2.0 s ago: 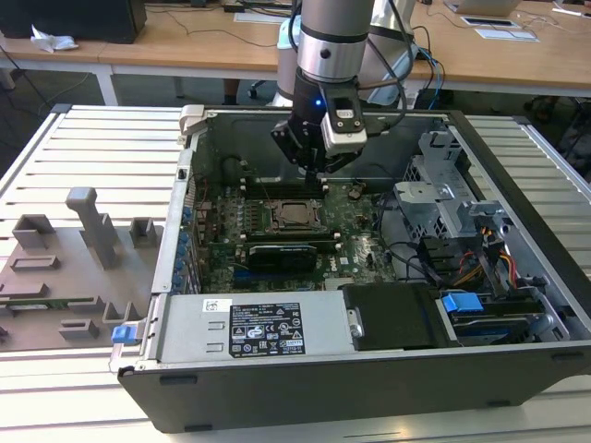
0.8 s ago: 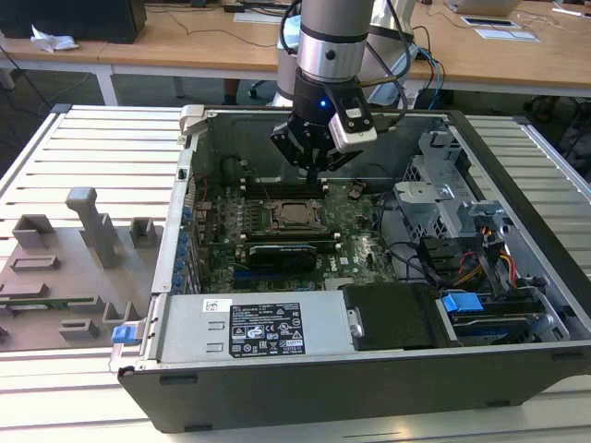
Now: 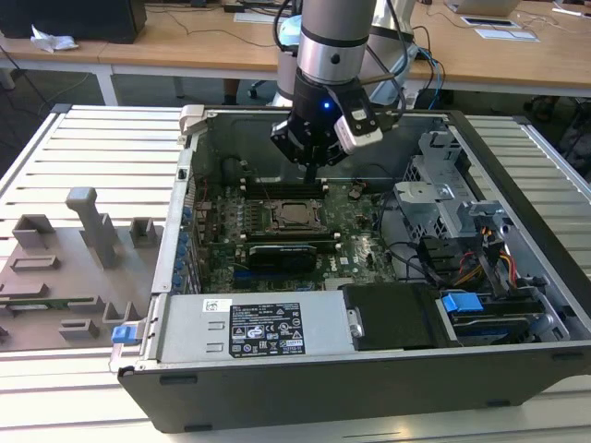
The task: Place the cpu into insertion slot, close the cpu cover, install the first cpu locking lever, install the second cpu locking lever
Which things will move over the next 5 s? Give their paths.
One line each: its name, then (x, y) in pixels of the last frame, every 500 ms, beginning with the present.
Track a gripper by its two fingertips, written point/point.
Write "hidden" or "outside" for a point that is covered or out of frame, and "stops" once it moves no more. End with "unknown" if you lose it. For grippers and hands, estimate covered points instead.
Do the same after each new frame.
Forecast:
gripper: (309, 182)/(309, 182) (309, 183)/(308, 183) (308, 183)/(308, 183) (308, 183)/(307, 183) (307, 183)/(306, 183) (294, 183)/(293, 183) (281, 182)/(281, 182) (272, 183)/(272, 183) (264, 183)/(263, 183) (255, 183)/(254, 183) (249, 181)/(248, 181)

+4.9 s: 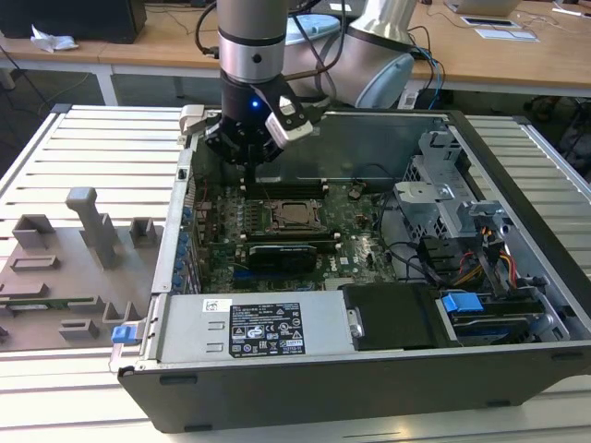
metal CPU locking lever: (264, 189) (264, 189) (264, 189) (266, 188) (270, 186) (276, 187) (282, 189) (289, 192) stops
gripper: (250, 182)/(249, 182) (248, 178)/(248, 178) (249, 175)/(248, 175) (255, 175)/(255, 175) (264, 175)/(263, 175) (273, 176)/(272, 176) (278, 176)/(278, 176) (278, 180)/(278, 180) (278, 182)/(278, 182) (278, 187)/(278, 187) (278, 188)/(277, 188)

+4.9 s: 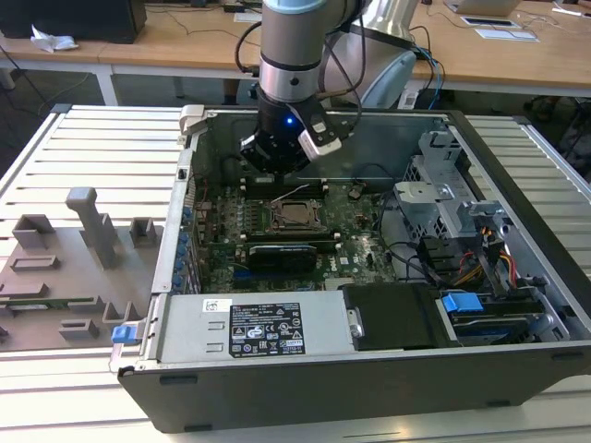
gripper: (278, 188)/(277, 188) (278, 187)/(278, 187) (283, 189)/(282, 189) (289, 191)/(288, 191) (295, 193)/(295, 193) (297, 195)/(296, 195) (297, 198)/(297, 198) (301, 199)/(300, 199) (303, 197)/(303, 197) (303, 199)/(303, 199) (304, 205)/(304, 205)

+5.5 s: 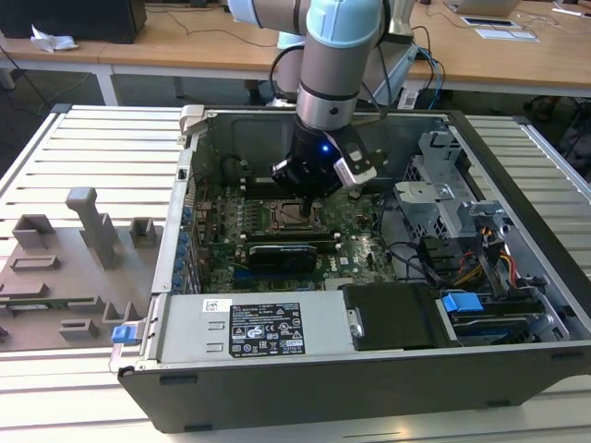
gripper: (305, 212)/(305, 212) (305, 211)/(305, 211) (306, 208)/(305, 208) (306, 205)/(306, 205) (307, 199)/(307, 199) (307, 196)/(307, 196) (307, 196)/(307, 196) (307, 196)/(307, 196) (307, 197)/(307, 197) (308, 201)/(308, 201) (309, 209)/(309, 209)

